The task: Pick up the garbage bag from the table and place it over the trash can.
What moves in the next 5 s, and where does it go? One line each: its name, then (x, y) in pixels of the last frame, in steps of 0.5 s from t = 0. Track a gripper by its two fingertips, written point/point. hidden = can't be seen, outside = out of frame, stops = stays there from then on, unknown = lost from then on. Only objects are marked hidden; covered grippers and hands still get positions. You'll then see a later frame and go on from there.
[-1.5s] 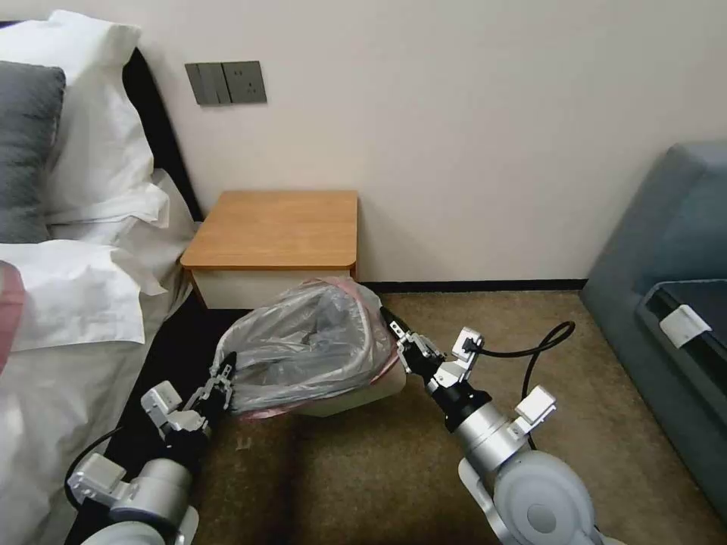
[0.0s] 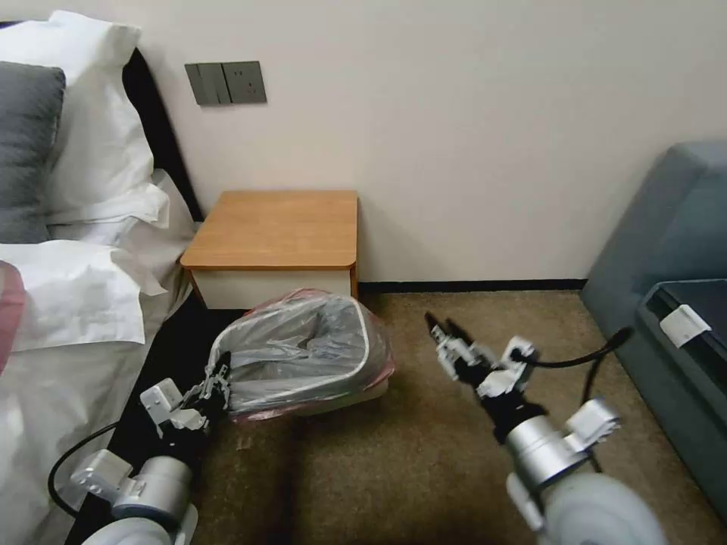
translucent garbage bag: (301, 353) (308, 371) (312, 375) (317, 374) (326, 377) (331, 374) (331, 376) (334, 391) (350, 417) (350, 423) (350, 429)
pale green trash can: (301, 359) (308, 377) (313, 381) (317, 380) (326, 381) (331, 380) (330, 382) (332, 396) (347, 423) (348, 431) (349, 439)
robot's left gripper: (224, 355)/(228, 352) (243, 358)/(247, 357) (243, 357)/(247, 356) (245, 351)/(249, 350) (260, 348)/(265, 348) (264, 345)/(269, 345) (257, 353)/(262, 353) (255, 371)/(259, 371) (283, 406)/(287, 405) (283, 427)/(301, 423) (267, 427)/(312, 419)
robot's right gripper: (445, 328)/(427, 322) (320, 352)/(305, 383) (295, 379)/(295, 379) (299, 366)/(298, 366) (301, 366)/(301, 366) (308, 369)/(308, 369) (311, 369)/(311, 369) (345, 342)/(341, 346) (453, 300)/(420, 315) (479, 294)/(424, 314) (480, 294)/(424, 312)

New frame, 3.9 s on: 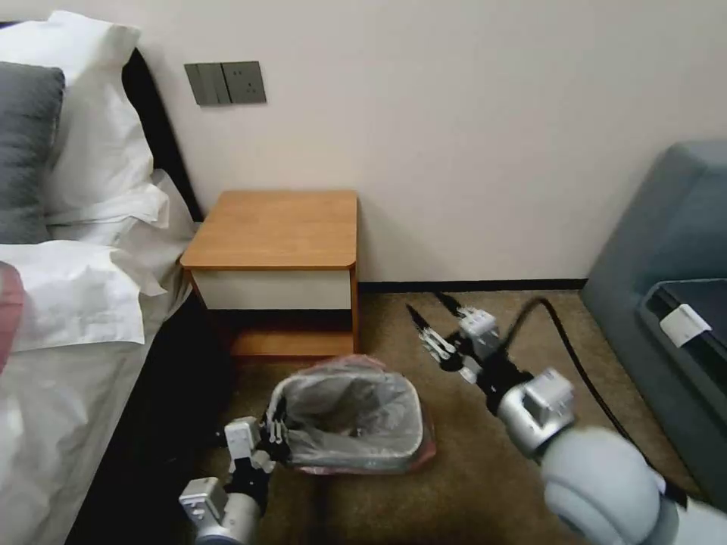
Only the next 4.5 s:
translucent garbage bag: (350, 416) (350, 422) (350, 428) stops
pale green trash can: (346, 421) (348, 429) (349, 437) (350, 444) stops
robot's left gripper: (281, 402)/(285, 401) (287, 426)/(300, 423) (267, 427)/(307, 420) (275, 428)/(320, 421) (265, 409)/(313, 407) (163, 340)/(235, 335) (154, 382)/(230, 375) stops
robot's right gripper: (443, 297)/(415, 312) (478, 295)/(423, 315) (480, 293)/(423, 311) (481, 295)/(424, 312) (484, 294)/(426, 309) (541, 355)/(485, 360) (565, 372)/(505, 374) stops

